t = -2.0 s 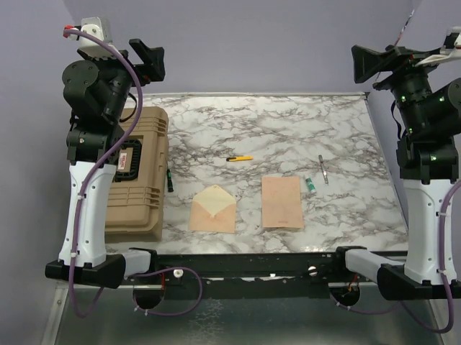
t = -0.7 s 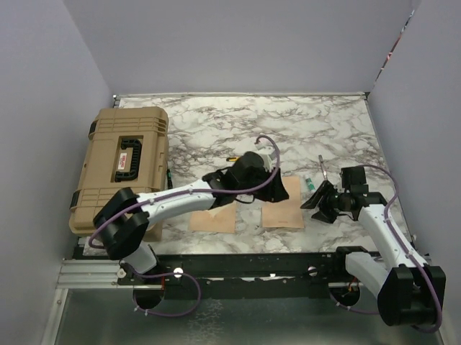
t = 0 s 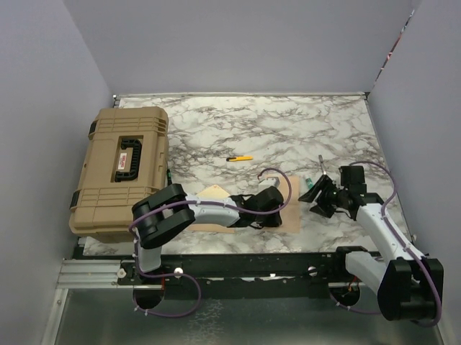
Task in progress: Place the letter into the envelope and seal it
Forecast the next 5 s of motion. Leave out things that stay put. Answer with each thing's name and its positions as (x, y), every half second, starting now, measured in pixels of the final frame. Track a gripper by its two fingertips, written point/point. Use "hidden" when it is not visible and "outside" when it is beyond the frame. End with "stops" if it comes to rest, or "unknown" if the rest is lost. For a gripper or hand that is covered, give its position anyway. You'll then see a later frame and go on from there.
peach paper letter: (280, 204) (279, 205) (278, 206) (277, 204) (282, 163) (283, 144) (284, 130) (284, 134) (277, 142) (270, 147) (266, 151)
robot's left gripper: (278, 222)/(280, 223) (274, 224)/(277, 225) (274, 225)/(276, 225) (266, 224)/(276, 225) (250, 160)/(272, 156) (248, 138)/(266, 132) (265, 141)/(267, 140) (271, 134)/(271, 134) (272, 130)/(272, 130) stops
robot's right gripper: (300, 199)/(311, 208) (294, 191)/(303, 199) (287, 191)/(293, 197) (289, 193)/(289, 193) (298, 154)/(298, 154) (303, 125)/(303, 125) (304, 120)/(304, 121) (302, 125)/(303, 123) (301, 151)/(301, 141) (302, 151)/(302, 141) (301, 132)/(304, 132)

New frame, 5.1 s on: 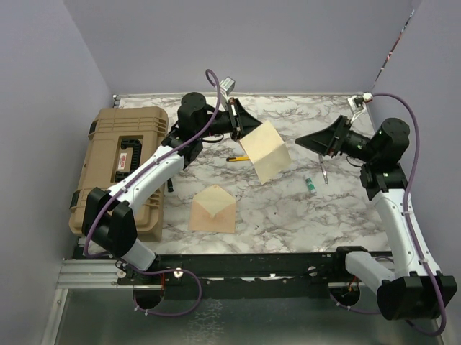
peach paper letter: (265, 152) (264, 148) (267, 151) (269, 153) (270, 156) (273, 159) (274, 154) (274, 142) (276, 139) (277, 138) (278, 141)
robot's left gripper: (270, 129)/(270, 129) (270, 124)/(270, 124) (267, 124)/(267, 124) (210, 117)/(218, 111) (250, 140)/(264, 146) (267, 157)/(271, 161) (268, 161)/(268, 161) (270, 147)/(270, 147) (271, 143)/(271, 143) (273, 141)/(273, 141) (271, 144)/(275, 144)
robot's right gripper: (297, 140)/(299, 140) (287, 152)/(286, 146) (279, 155)/(279, 155) (280, 151)/(280, 151) (277, 150)/(277, 150) (278, 155)/(278, 155) (279, 156)/(278, 154) (284, 154)/(286, 153) (287, 140)/(282, 142) (284, 134)/(282, 135) (278, 136)/(278, 136)

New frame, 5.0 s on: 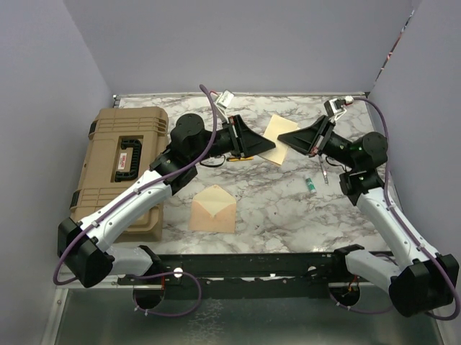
peach paper letter: (278, 139) (283, 165) (284, 178) (287, 182) (293, 189) (295, 198) (288, 194) (284, 197) (279, 207) (275, 211) (270, 211)
peach envelope with cream flap: (213, 211) (213, 211) (214, 210) (223, 207) (252, 202) (264, 210) (263, 208) (262, 209) (259, 214) stops
robot's left gripper: (272, 144)/(275, 144) (216, 174)/(240, 169) (197, 213)/(221, 208) (205, 208)/(229, 207) (236, 193)/(256, 202) (248, 196)/(266, 211) (231, 210)/(253, 212) (228, 214)/(248, 209) (238, 210)/(258, 205) stops
robot's right gripper: (279, 136)/(279, 136) (284, 163)/(284, 163) (286, 176)/(286, 176) (288, 178)/(288, 179) (296, 186)/(296, 186) (299, 196)/(299, 196) (288, 190)/(288, 190) (285, 194)/(285, 194) (279, 204)/(279, 204) (276, 208)/(276, 208) (271, 210)/(271, 210)

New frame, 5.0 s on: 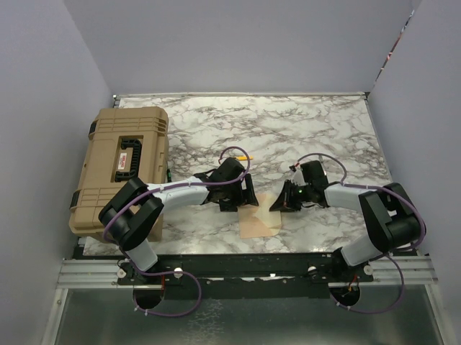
peach paper letter: (270, 211) (267, 213) (274, 216) (278, 218) (274, 213) (272, 213) (267, 212) (268, 212) hidden hidden hidden
peach envelope with cream flap: (260, 215) (263, 216) (271, 217) (275, 219) (272, 217) stops
robot's left gripper: (239, 210)/(258, 205) (239, 210)/(258, 204) (239, 209)/(258, 204) (239, 210)/(258, 204) (240, 211)/(256, 206) (245, 218)/(259, 213) (246, 218)/(259, 213) (246, 215)/(258, 211) (248, 213)/(259, 209) (247, 212)/(259, 208) (236, 208)/(250, 204)
robot's right gripper: (270, 210)/(271, 210) (262, 210)/(264, 211) (266, 210)/(277, 214) (269, 211)/(285, 215) (279, 209)/(291, 212) (277, 215)/(284, 216) (271, 212)/(278, 214) (273, 207)/(280, 209) (266, 207)/(271, 209) (265, 207)/(271, 209) (285, 211)/(298, 217)

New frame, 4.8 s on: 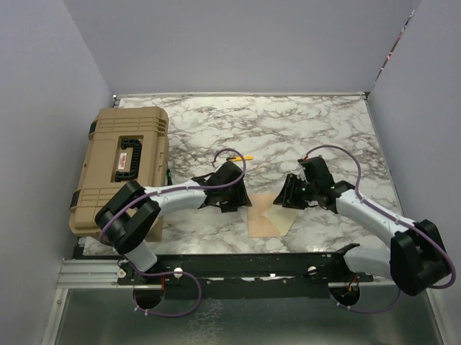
peach envelope with cream flap: (270, 215) (270, 215) (259, 211) (254, 208) stops
green glue stick: hidden (310, 185) hidden (310, 185) (310, 185) (310, 185) hidden hidden (280, 160) (282, 150) (285, 139)
robot's left gripper: (239, 209)/(251, 205) (233, 208)/(249, 205) (230, 200)/(247, 198) (219, 187)/(237, 184) (219, 174)/(236, 173) (217, 170)/(240, 170) (219, 162)/(243, 162) (250, 145)/(269, 144) (283, 147)/(290, 148) (291, 145)/(293, 145) (289, 143)/(294, 144)
robot's right gripper: (275, 202)/(283, 205) (289, 221)/(301, 227) (277, 207)/(285, 212) (267, 177)/(278, 179) (295, 180)/(314, 183) (302, 187)/(319, 189) (303, 186)/(306, 187) (283, 165)/(285, 165) (278, 162)/(279, 161) (278, 165)/(281, 162) (279, 160)/(280, 160)

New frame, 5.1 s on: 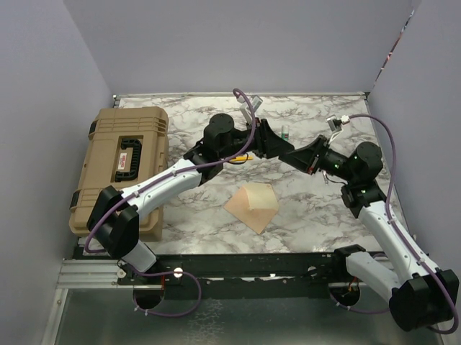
green glue stick: (285, 136) (280, 141) (276, 147) (273, 151) (274, 156) hidden hidden (259, 170) (260, 165) (262, 158) (262, 155)
robot's left gripper: (289, 145)/(294, 147) (287, 148)/(288, 149) (278, 154)/(279, 156) (277, 157)/(278, 159) (277, 162)/(278, 164) (277, 163)/(278, 164) (277, 161)/(278, 163) (261, 175)/(262, 177) (261, 171)/(262, 173) (264, 162)/(266, 164) (265, 161)/(266, 163)
robot's right gripper: (280, 156)/(281, 155) (280, 155)/(284, 153) (283, 143)/(291, 144) (279, 144)/(286, 144) (277, 146)/(280, 146) (276, 152)/(279, 152) (281, 149)/(282, 149) (292, 130)/(294, 130) (294, 165)/(296, 166) (300, 176)/(303, 177) (297, 174)/(304, 176)

